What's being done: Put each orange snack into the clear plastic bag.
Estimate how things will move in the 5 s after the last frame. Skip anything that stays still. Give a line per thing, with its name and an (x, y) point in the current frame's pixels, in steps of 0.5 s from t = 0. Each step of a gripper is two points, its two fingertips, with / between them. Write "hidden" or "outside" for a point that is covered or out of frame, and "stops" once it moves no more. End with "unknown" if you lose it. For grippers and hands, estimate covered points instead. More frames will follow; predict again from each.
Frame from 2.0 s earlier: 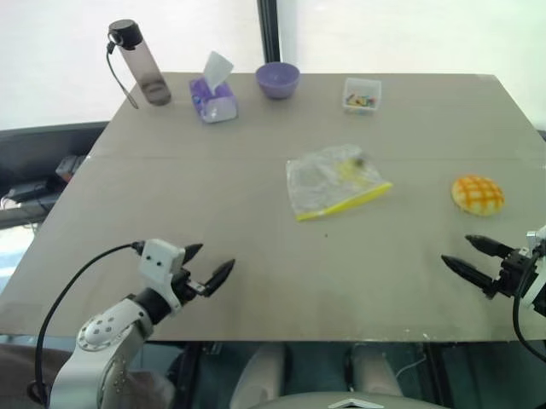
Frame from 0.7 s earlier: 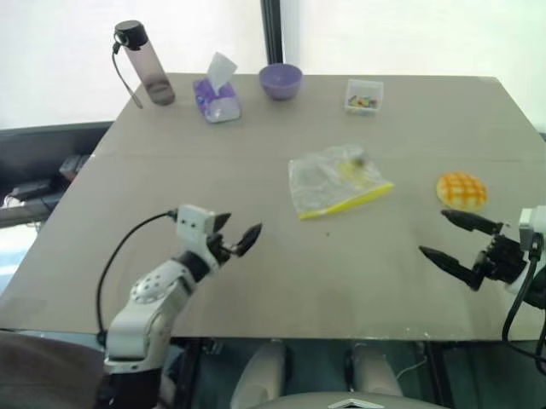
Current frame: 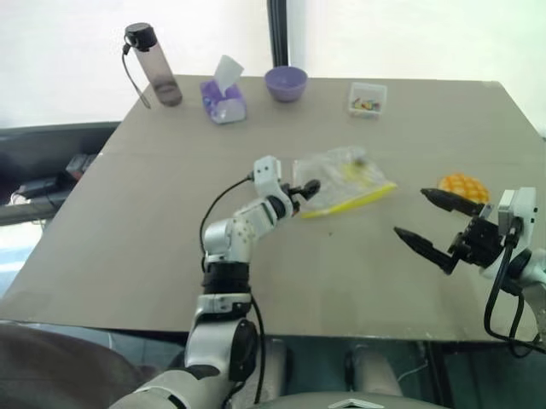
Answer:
clear plastic bag with yellow zip: (340, 181) (359, 184) (369, 199) (351, 201) (348, 205) (346, 204) (346, 203) (350, 180) (340, 145) (334, 143) (336, 143)
round orange bun: (463, 193) (469, 196) (459, 190) (459, 190) (457, 188) (456, 188) (456, 188) (456, 188) (455, 185) (449, 181) (449, 181)
left gripper: (305, 193)/(319, 182) (327, 203)/(322, 195) (338, 206)/(340, 204) (331, 215)/(333, 212) (333, 224)/(334, 222) (335, 225)/(336, 222) (336, 222)/(337, 220) (315, 190)/(321, 192) (309, 131)/(335, 151) (305, 152)/(332, 170) (308, 155)/(328, 169)
right gripper: (394, 228)/(421, 190) (389, 226)/(416, 190) (392, 229)/(414, 195) (389, 204)/(397, 190) (384, 204)/(387, 195) (379, 211)/(385, 191) (364, 207)/(363, 203) (377, 174)/(378, 169) (355, 141)/(359, 137) stops

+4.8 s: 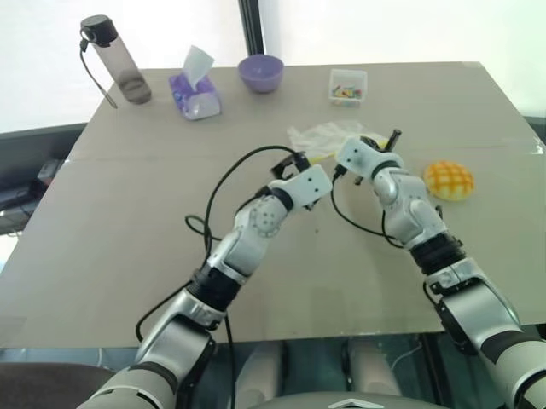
clear plastic bag with yellow zip: (334, 143) (338, 142) (338, 142) (340, 142) (338, 144) (329, 147) (335, 150) (342, 153) (338, 153) (337, 150) (343, 145)
left gripper: (303, 154)/(328, 171) (316, 155)/(329, 164) (320, 158)/(326, 161) (320, 159)/(323, 161) (319, 162)/(322, 164) (316, 163)/(318, 164) (320, 164)/(322, 166) (324, 165)/(327, 167) (325, 167)/(328, 169) (327, 171)/(330, 173) (330, 173)/(332, 175)
right gripper: (353, 142)/(357, 138) (353, 141)/(357, 135) (354, 147)/(369, 131) (361, 156)/(377, 142) (346, 163)/(358, 156) (328, 163)/(338, 158) (332, 164)/(340, 160) (336, 164)/(342, 161) (336, 169)/(342, 166) (342, 167)/(347, 164) (346, 163)/(350, 160)

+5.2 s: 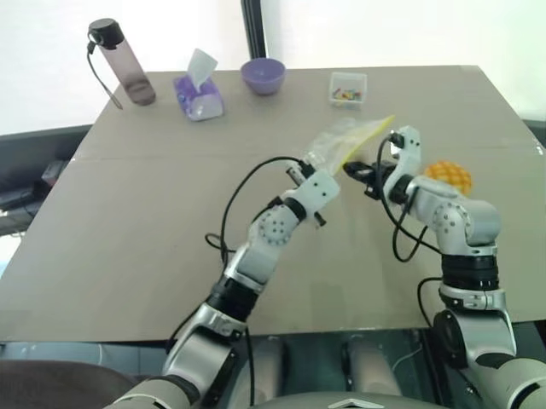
clear plastic bag with yellow zip: (344, 145) (352, 144) (352, 146) (346, 148) (336, 153) (335, 154) (328, 160) (321, 166) (317, 169) (323, 168) (346, 167)
left gripper: (330, 172)/(333, 174) (323, 162)/(326, 164) (325, 164)/(328, 165) (327, 166)/(329, 168) (328, 169)/(331, 170) (329, 170)/(332, 171) (334, 172)/(336, 174) (337, 174)/(339, 175) (339, 175)/(341, 176) (344, 188)/(346, 190) (351, 198)/(353, 201)
right gripper: (343, 167)/(347, 164) (343, 171)/(347, 169) (340, 158)/(343, 157) (340, 162)/(343, 160) (338, 166)/(341, 164) (339, 165)/(342, 163) (334, 166)/(338, 166) (324, 167)/(327, 167) (316, 166)/(319, 164) (324, 137)/(327, 136) (351, 122)/(354, 120)

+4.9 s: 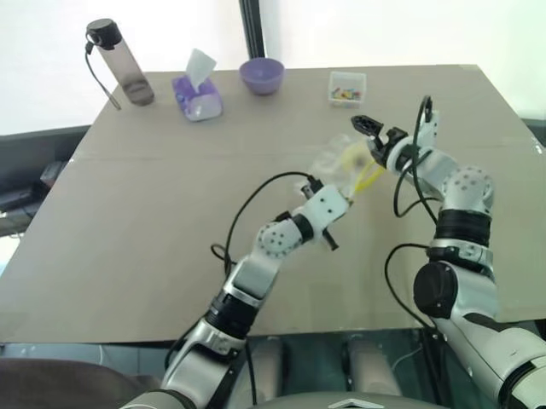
clear plastic bag with yellow zip: (346, 167) (350, 165) (355, 163) (358, 163) (361, 164) (365, 165) (363, 165) (360, 161) (353, 147) (347, 159) (365, 157)
left gripper: (351, 199)/(353, 202) (350, 191)/(352, 194) (349, 183)/(351, 185) (349, 179)/(351, 181) (349, 179)/(351, 180) (351, 178)/(353, 180) (354, 179)/(356, 181) (357, 180)/(360, 183) (353, 177)/(355, 180) (337, 167)/(339, 169) (336, 165)/(338, 167)
right gripper: (351, 119)/(354, 118) (354, 140)/(357, 138) (357, 161)/(360, 159) (359, 171)/(361, 169) (360, 172)/(363, 170) (365, 175)/(368, 173) (367, 175)/(369, 172) (366, 173)/(371, 168) (349, 166)/(366, 128) (371, 184)/(392, 151) (436, 177)/(462, 169)

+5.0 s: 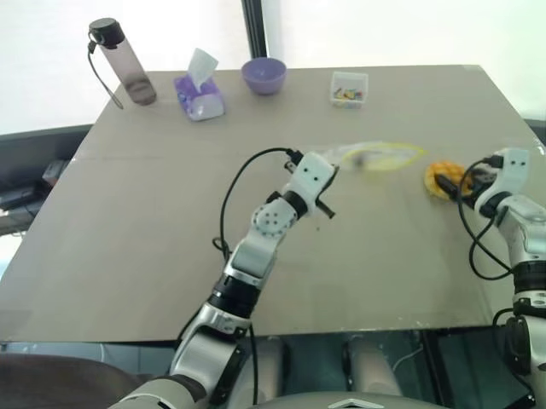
clear plastic bag with yellow zip: (365, 157) (363, 156) (365, 155) (365, 158) (358, 161) (358, 168) (359, 168) (361, 169) (356, 169) (386, 136) (363, 163)
round orange bun: (449, 180) (446, 181) (450, 169) (412, 170) (394, 175) (379, 172) (373, 175) (373, 174) (371, 172) (379, 151) (347, 171)
left gripper: (336, 165)/(339, 167) (333, 167)/(335, 169) (334, 166)/(337, 167) (339, 167)/(342, 169) (345, 172)/(348, 174) (358, 186)/(361, 188) (352, 179)/(354, 181) (349, 179)/(351, 181) (342, 178)/(345, 180) (343, 116)/(346, 118) (341, 132)/(344, 136)
right gripper: (435, 176)/(462, 169) (443, 179)/(451, 177) (449, 168)/(455, 164) (412, 169)/(418, 165) (394, 174)/(400, 169) (381, 175)/(386, 170) (388, 189)/(405, 178) (398, 195)/(413, 175) (401, 179)/(404, 173) (435, 120)/(446, 105) (372, 155)/(381, 129)

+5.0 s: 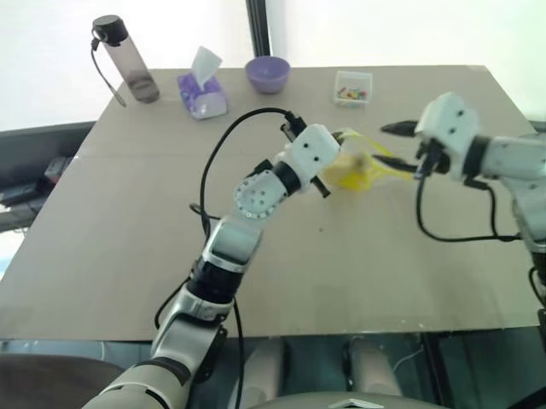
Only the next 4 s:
clear plastic bag with yellow zip: (363, 163) (364, 167) (365, 168) (364, 167) (359, 168) (354, 169) (348, 160) (354, 140) (346, 193)
round orange bun: (347, 171) (354, 173) (357, 173) (358, 174) (359, 177) (361, 179) (347, 171) (351, 143) (353, 179)
left gripper: (341, 132)/(344, 136) (342, 136)/(344, 140) (343, 136)/(346, 141) (341, 132)/(344, 137) (327, 132)/(329, 138) (314, 133)/(315, 138) (300, 124)/(302, 129) (297, 119)/(303, 126) (269, 216)/(284, 225)
right gripper: (372, 155)/(381, 129) (351, 151)/(357, 124) (345, 146)/(349, 125) (351, 140)/(351, 134) (358, 144)/(359, 138) (366, 147)/(367, 141) (385, 140)/(386, 134) (412, 138)/(416, 131) (428, 250)/(439, 237)

